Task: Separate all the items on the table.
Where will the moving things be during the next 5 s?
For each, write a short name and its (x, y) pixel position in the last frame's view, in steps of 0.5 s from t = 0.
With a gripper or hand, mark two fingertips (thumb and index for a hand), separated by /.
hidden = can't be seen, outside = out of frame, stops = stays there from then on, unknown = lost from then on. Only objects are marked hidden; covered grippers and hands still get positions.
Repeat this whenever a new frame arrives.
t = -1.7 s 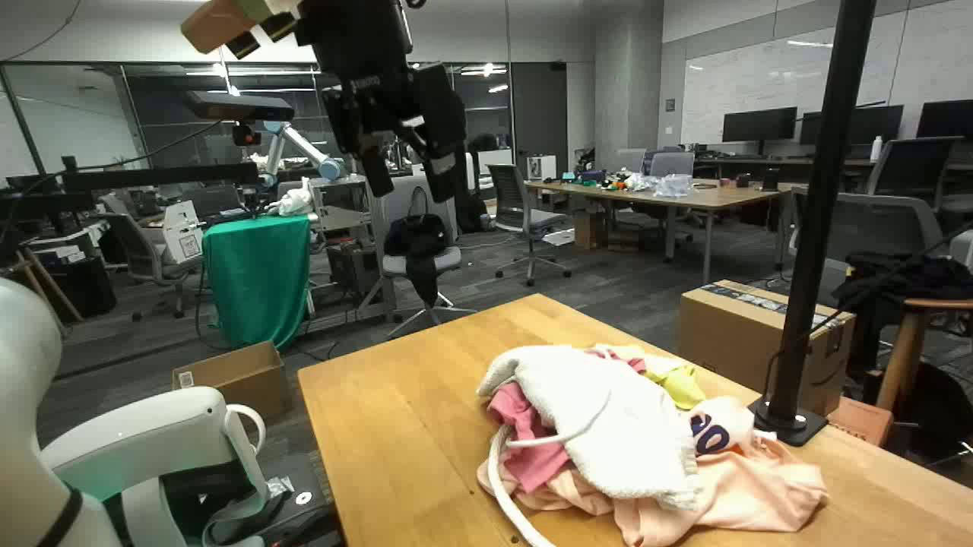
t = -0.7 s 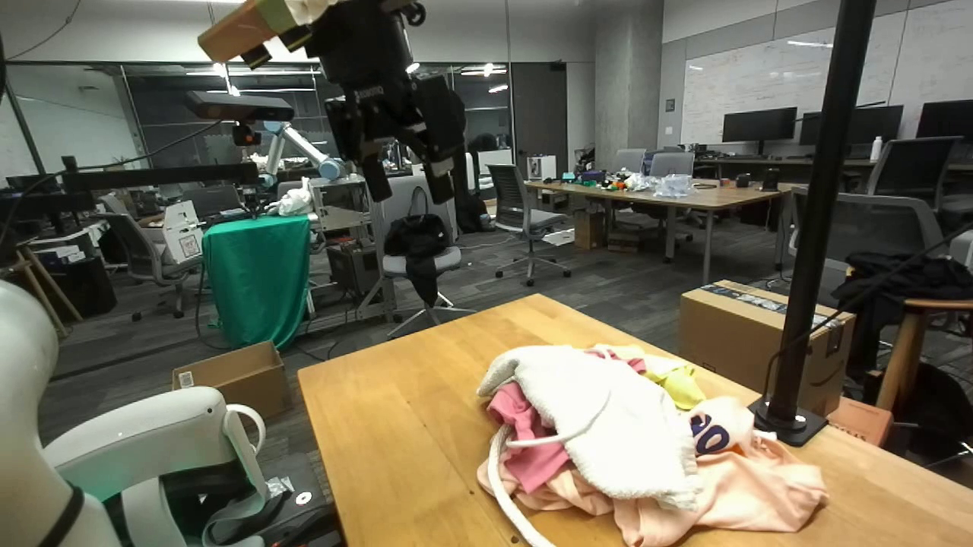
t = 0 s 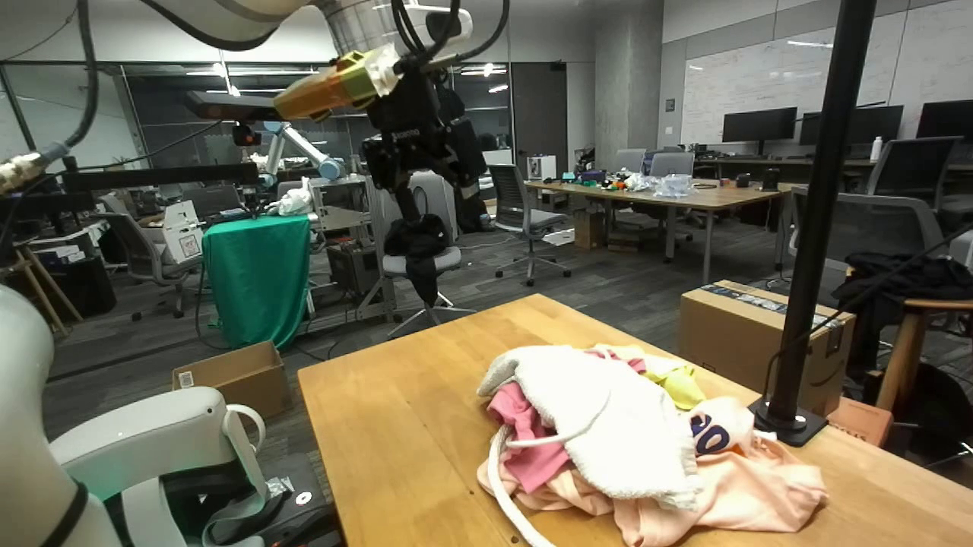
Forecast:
white towel: (601, 419) (601, 419) (601, 419) (601, 419) (601, 419) (601, 419) (601, 418) (602, 417) (604, 406) (611, 361) (594, 292)
pink cloth: (550, 418) (550, 418) (550, 418) (550, 418) (550, 418) (550, 417) (550, 416) (550, 415) (549, 402) (562, 350) (540, 288)
thin white rope: (570, 425) (570, 425) (570, 425) (570, 425) (570, 425) (570, 424) (569, 423) (569, 421) (566, 402) (570, 370) (581, 338)
gripper: (471, 217)/(416, 219) (503, 248)/(452, 246) (512, 296)/(464, 288) (521, 327)/(475, 313) (544, 360)/(498, 347) (548, 380)/(503, 365) (546, 385)/(509, 371) (536, 378)/(525, 374) (537, 348)/(531, 347) (555, 287)/(548, 287) (547, 220)/(539, 220)

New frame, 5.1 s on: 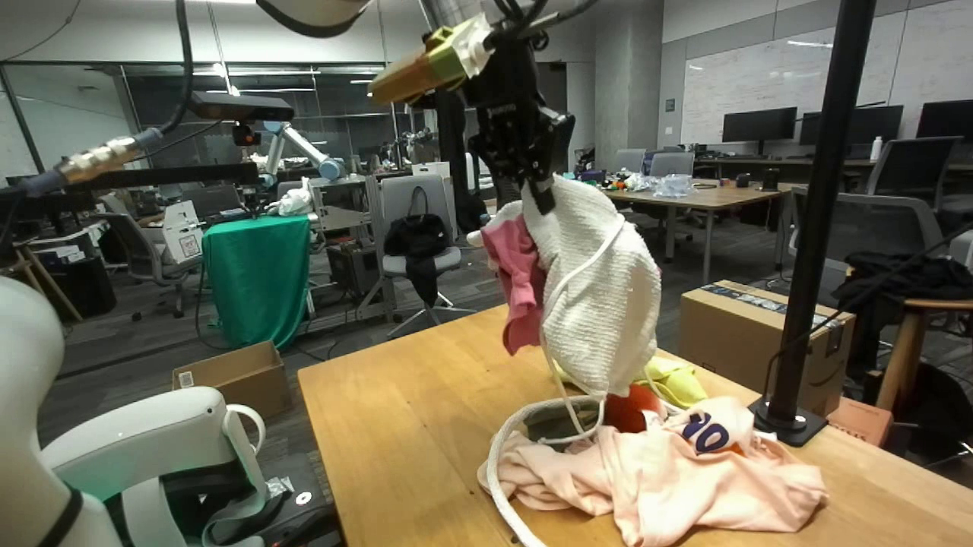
white towel: (591, 283) (624, 245) (575, 169) (446, 101) (453, 115) (496, 148) (539, 181) (509, 219) (467, 258) (425, 297) (388, 330)
pink cloth: (535, 280) (552, 231) (481, 154) (335, 74) (351, 91) (409, 133) (468, 175) (448, 214) (413, 250) (376, 285) (339, 315)
thin white rope: (582, 334) (601, 311) (566, 278) (451, 255) (454, 261) (490, 274) (526, 287) (513, 308) (489, 334) (462, 360) (441, 383)
gripper: (549, 210)/(540, 210) (572, 151)/(562, 152) (515, 56)/(506, 60) outside outside (447, 7)/(440, 12) (492, 86)/(484, 89) (471, 140)/(463, 141) (433, 183)/(425, 183) (397, 226)/(390, 225) (360, 260)/(353, 258)

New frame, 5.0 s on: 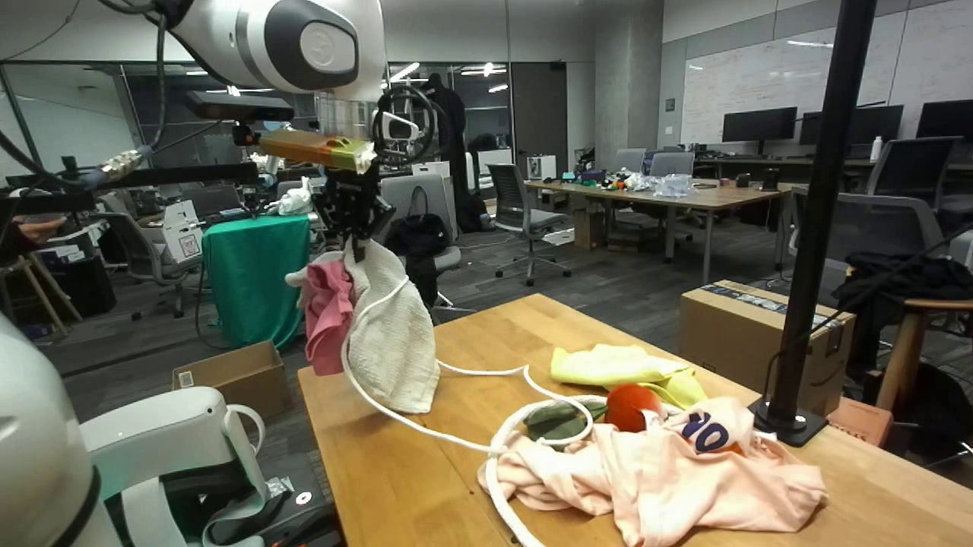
white towel: (388, 330) (389, 334) (392, 360) stops
pink cloth: (339, 315) (339, 323) (345, 365) (340, 376) stops
thin white rope: (441, 383) (441, 386) (447, 403) stops
human hand: (46, 222)/(70, 225) (47, 224)/(73, 229) (49, 225)/(76, 234) (44, 234)/(73, 243) (24, 260)/(56, 268) (9, 273)/(29, 283) outside outside outside outside outside
gripper: (360, 260)/(353, 258) (353, 271)/(348, 268) (362, 281)/(349, 274) (371, 283)/(339, 266) (396, 303)/(358, 289) (441, 332)/(401, 324) (473, 347)/(434, 341) (532, 347)/(492, 348) (582, 367)/(541, 365) (605, 412)/(562, 395) (633, 436)/(588, 408)

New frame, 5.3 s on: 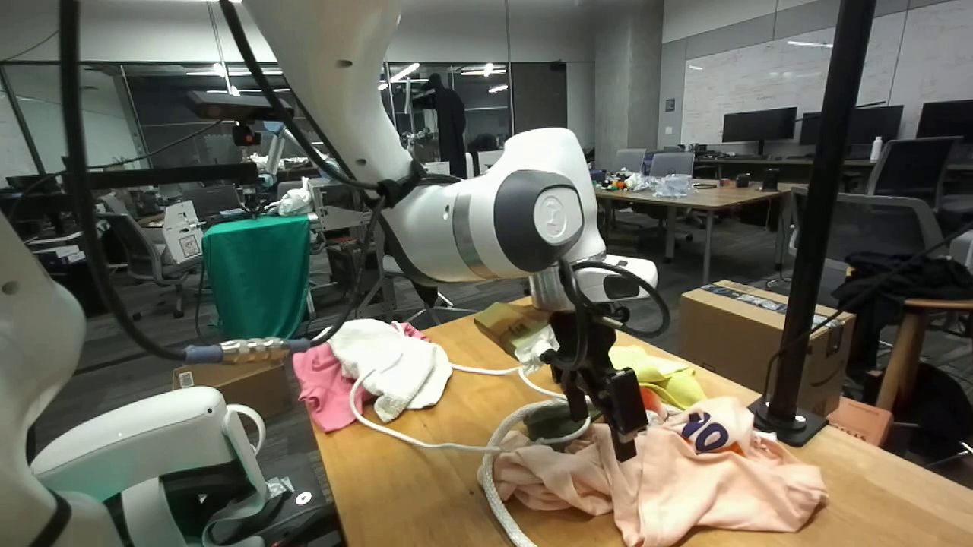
thin white rope: (448, 403) (448, 403) (448, 403) (448, 403) (450, 403) (459, 408) stops
peach printed shirt: (666, 474) (666, 474) (666, 474) (666, 474) (672, 474) (707, 482) (785, 485) (867, 459) (897, 476) (921, 492) hidden
gripper: (626, 454)/(582, 420) (624, 472)/(579, 433) (653, 488)/(603, 443) (647, 503)/(604, 458) (648, 489)/(631, 471) (693, 482)/(681, 471) (819, 457)/(801, 447) (918, 399)/(896, 390) outside outside outside

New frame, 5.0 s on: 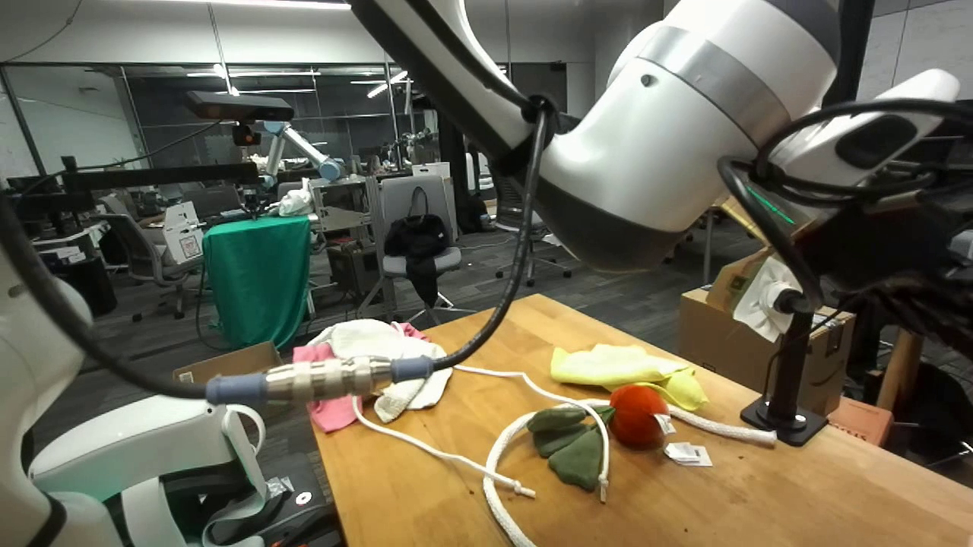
human hand: outside outside outside outside (39, 263)/(73, 271) (58, 274)/(97, 283) (77, 284)/(120, 295) (86, 304)/(131, 316) (87, 330)/(134, 343) (83, 347)/(130, 361) (78, 363)/(125, 378)
gripper: outside (851, 385)/(774, 361) (646, 336)/(595, 325) (537, 288)/(493, 288) (518, 282)/(474, 285) (527, 289)/(484, 290) (534, 289)/(488, 290) (551, 302)/(502, 302) (572, 332)/(523, 328) (594, 341)/(545, 333) (605, 360)/(555, 349)

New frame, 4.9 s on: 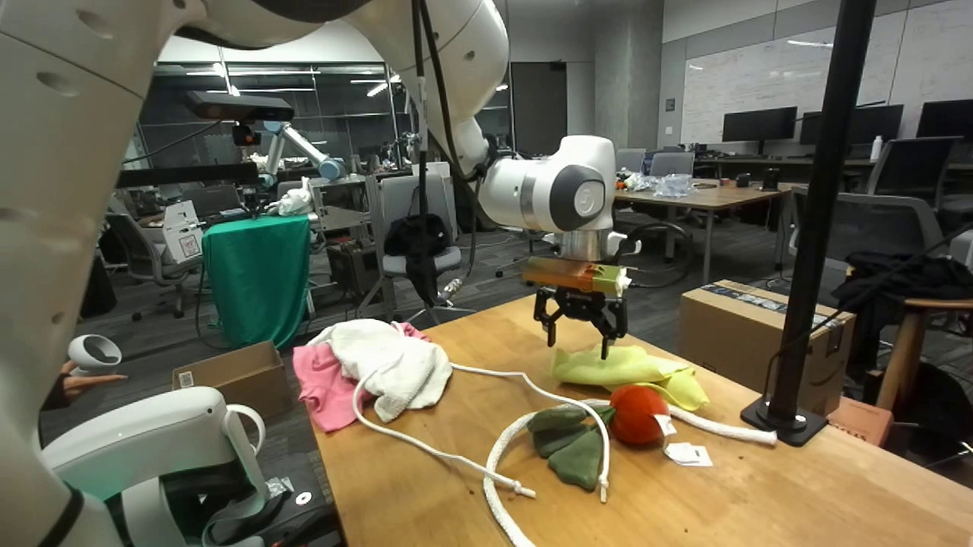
yellow cloth: (629, 374) (631, 375) (634, 377) (621, 372) (605, 366) (586, 359) (553, 345) (553, 331) (543, 325) (534, 324) (532, 324)
human hand: (79, 362)/(126, 377) (71, 374)/(116, 383) (73, 377)/(120, 383) (84, 362)/(131, 368) (97, 344)/(145, 350) (115, 328)/(161, 334) (148, 319)/(189, 323) (164, 318)/(202, 321) (166, 298)/(205, 299) (162, 278)/(200, 277) (117, 267)/(151, 268)
gripper: (604, 357)/(554, 346) (610, 372)/(560, 360) (612, 378)/(562, 365) (609, 381)/(560, 368) (595, 374)/(548, 362) (562, 361)/(518, 350) (532, 344)/(491, 336) (537, 332)/(498, 326) (526, 325)/(489, 318) (506, 313)/(470, 307) (524, 282)/(487, 280)

